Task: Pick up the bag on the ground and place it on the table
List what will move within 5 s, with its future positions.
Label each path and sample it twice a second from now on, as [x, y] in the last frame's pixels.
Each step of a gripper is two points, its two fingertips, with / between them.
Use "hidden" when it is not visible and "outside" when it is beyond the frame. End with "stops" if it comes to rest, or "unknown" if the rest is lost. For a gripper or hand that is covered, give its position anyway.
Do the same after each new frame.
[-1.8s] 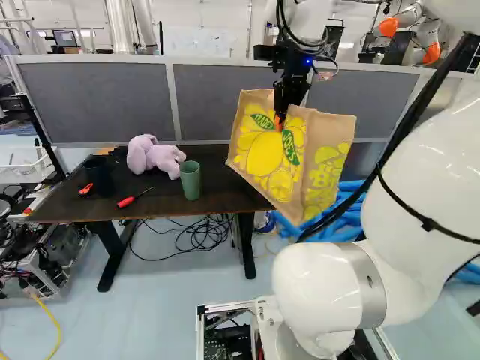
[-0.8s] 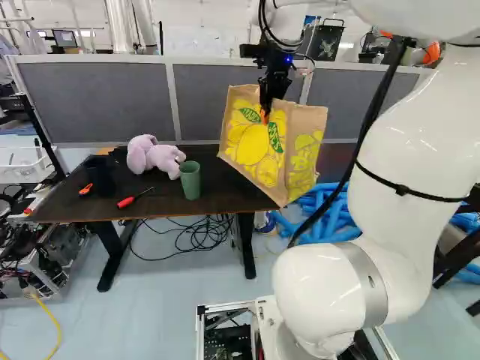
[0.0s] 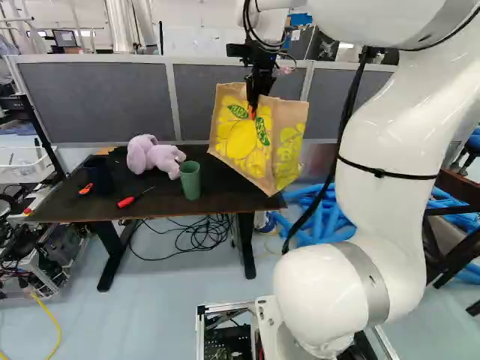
brown paper bag with lemon print: [259, 137] [253, 139] [250, 144] [247, 148] [246, 152] [251, 160] stops
robot's right gripper: [252, 119]/[253, 119] [248, 123]/[249, 123] [244, 128]/[245, 128] [242, 133]/[243, 133] [239, 138]/[240, 138] [237, 139]/[241, 138] [228, 137]/[250, 132] [227, 137]/[250, 131] [227, 131]/[251, 125] [228, 124]/[252, 119] [229, 117]/[254, 113]

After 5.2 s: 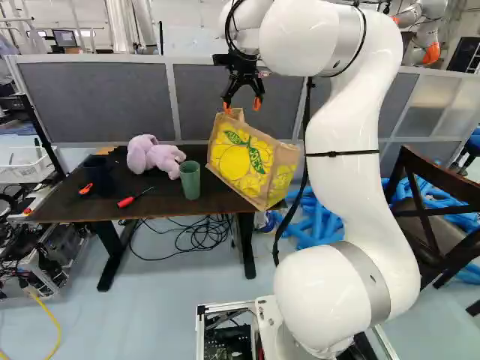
brown paper bag with lemon print: [251, 160] [253, 160] [254, 158] [253, 154] [251, 150] [250, 145] [248, 140] [247, 137] stops

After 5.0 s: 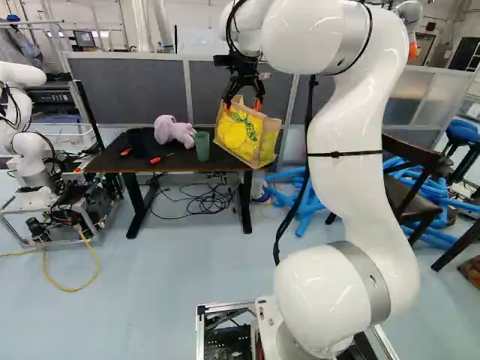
robot's right gripper: [230, 116]/[255, 111] [230, 119]/[255, 114] [231, 123]/[256, 117] [232, 128]/[258, 123] [234, 135]/[261, 129] [237, 141]/[265, 137] [241, 148]/[270, 144] [244, 153]/[274, 151] [246, 158]/[278, 156] [248, 161]/[280, 159] [248, 161]/[281, 160]

